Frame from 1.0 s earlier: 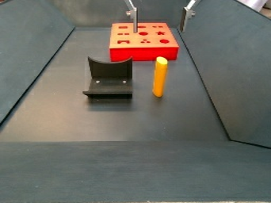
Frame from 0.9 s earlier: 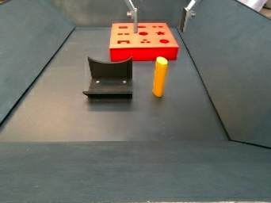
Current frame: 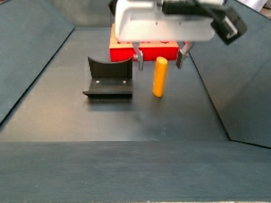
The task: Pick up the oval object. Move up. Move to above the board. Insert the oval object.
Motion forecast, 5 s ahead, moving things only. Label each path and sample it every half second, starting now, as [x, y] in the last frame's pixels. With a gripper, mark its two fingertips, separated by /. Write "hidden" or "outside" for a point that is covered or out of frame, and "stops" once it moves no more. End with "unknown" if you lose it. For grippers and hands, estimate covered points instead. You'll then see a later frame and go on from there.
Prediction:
yellow oval peg: [160, 77] [160, 77] [166, 75] [167, 74] [168, 69] [165, 52] [160, 30] [157, 12] [157, 4] hidden hidden
gripper: [143, 68]/[176, 66] [150, 73]/[182, 71] [160, 72]/[174, 71] [162, 70]/[176, 70] [162, 67]/[176, 66] [162, 48]/[178, 48] [153, 20]/[170, 21] outside outside outside outside

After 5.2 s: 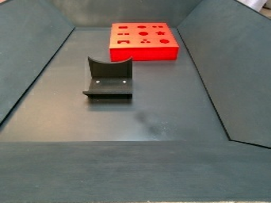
yellow oval peg: hidden hidden [139, 5] [136, 10] [139, 13] [140, 15] [141, 16] [142, 17] [143, 20] [143, 24] [144, 27]
gripper: outside outside outside [131, 3]/[142, 4] [133, 7]/[144, 7] [135, 10]/[145, 10] [136, 10]/[147, 10] [137, 10]/[147, 10] [137, 11]/[148, 11] [138, 16]/[149, 16] [139, 23]/[149, 23]

